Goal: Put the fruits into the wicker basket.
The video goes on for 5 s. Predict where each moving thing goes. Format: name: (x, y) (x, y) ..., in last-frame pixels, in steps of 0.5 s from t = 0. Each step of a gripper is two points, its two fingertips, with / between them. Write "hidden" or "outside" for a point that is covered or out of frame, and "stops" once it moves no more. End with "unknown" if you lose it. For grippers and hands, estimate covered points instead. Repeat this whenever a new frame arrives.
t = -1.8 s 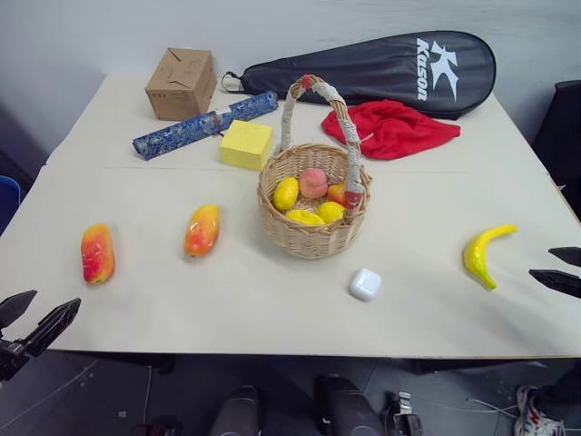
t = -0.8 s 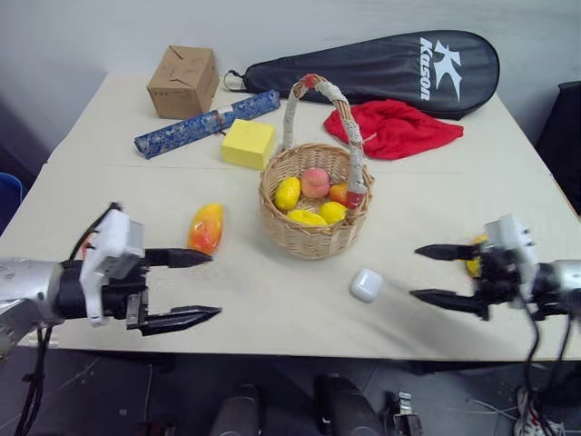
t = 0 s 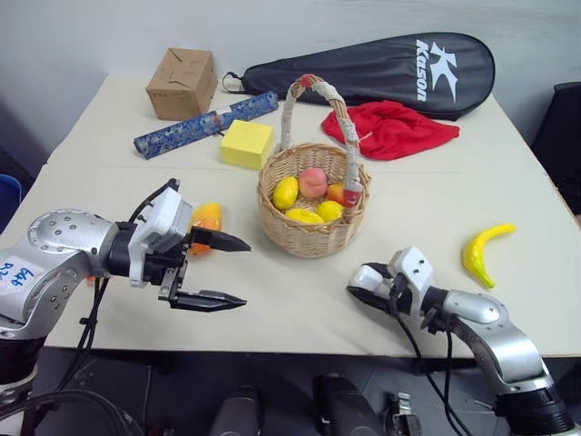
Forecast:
white earbud case: (366, 281) (443, 275) (522, 271) (535, 282) (538, 283) (546, 288) (547, 289) (540, 286) hidden (547, 291) (550, 291)
red and yellow mango: (97, 253) (97, 254) (93, 257) (101, 250) (97, 251) (124, 218) (208, 180) (303, 173) (306, 193) (310, 193) (311, 193)
orange and yellow mango: (204, 229) (202, 230) (198, 232) (207, 228) (205, 229) (210, 227) (213, 224) (210, 224) (213, 224) (219, 220) (252, 160)
yellow banana: (481, 252) (478, 250) (473, 246) (484, 253) (484, 254) (491, 258) (493, 258) (488, 254) (489, 256) (493, 258) (495, 259)
wicker basket with fruit: (314, 186) (311, 186) (305, 185) (317, 185) (317, 185) (324, 185) (326, 184) (322, 183) (325, 183) stops
left gripper: (251, 249)/(247, 302) (255, 231)/(257, 281) (243, 214)/(253, 260) (77, 214)/(123, 220) (88, 243)/(109, 234) (129, 219)/(141, 210) (216, 188)/(226, 182) (274, 169)/(289, 172) (221, 188)/(239, 193) (222, 217)/(232, 211) (261, 165)/(271, 158)
right gripper: (361, 265)/(346, 288) (434, 266)/(421, 263) (498, 263)/(490, 240) (376, 188)/(375, 240) (352, 193)/(354, 252) (360, 188)/(358, 246) (373, 187)/(365, 241) (383, 194)/(369, 246) (379, 195)/(365, 248) (371, 189)/(358, 242) (371, 183)/(356, 234)

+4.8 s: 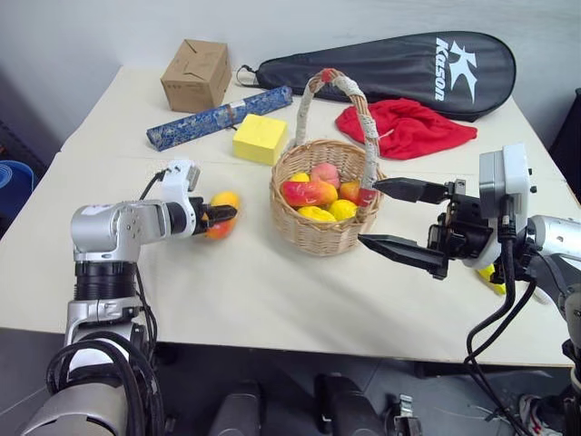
white earbud case: (547, 291) (550, 291) (548, 290) (544, 287) (537, 281) (529, 276) hidden hidden (533, 275) hidden (543, 282)
red and yellow mango: (309, 193) (311, 193) (309, 193) (305, 193) (299, 193) (293, 193) (298, 193) (300, 192) (296, 192) (298, 193) (416, 154)
orange and yellow mango: (221, 215) (282, 148) (316, 188) (327, 203) (320, 202) (313, 202) (319, 203) (321, 203) (316, 202) (321, 202) (442, 168)
yellow banana: (492, 257) (496, 259) (494, 258) (482, 240) (451, 198) (421, 156) (335, 145) (330, 169) (322, 168) (322, 168) (457, 132)
wicker basket with fruit: (328, 183) (330, 183) (329, 183) (326, 183) (319, 183) (312, 182) (318, 182) (321, 181) (315, 181) (317, 181) (443, 145)
left gripper: (229, 216)/(238, 211) (276, 147)/(284, 152) (275, 169)/(278, 203) (272, 193)/(264, 245) (271, 179)/(267, 232) (270, 165)/(270, 220) (255, 145)/(259, 201) (246, 140)/(253, 196) (256, 135)/(260, 191) (254, 134)/(260, 189) (259, 127)/(264, 181)
right gripper: (371, 184)/(357, 236) (402, 187)/(379, 229) (480, 197)/(440, 219) (489, 228)/(472, 214) (455, 195)/(438, 190) (422, 162)/(405, 166) (344, 147)/(336, 157) (366, 134)/(363, 162) (359, 170)/(347, 193) (350, 165)/(344, 175) (492, 130)/(485, 134)

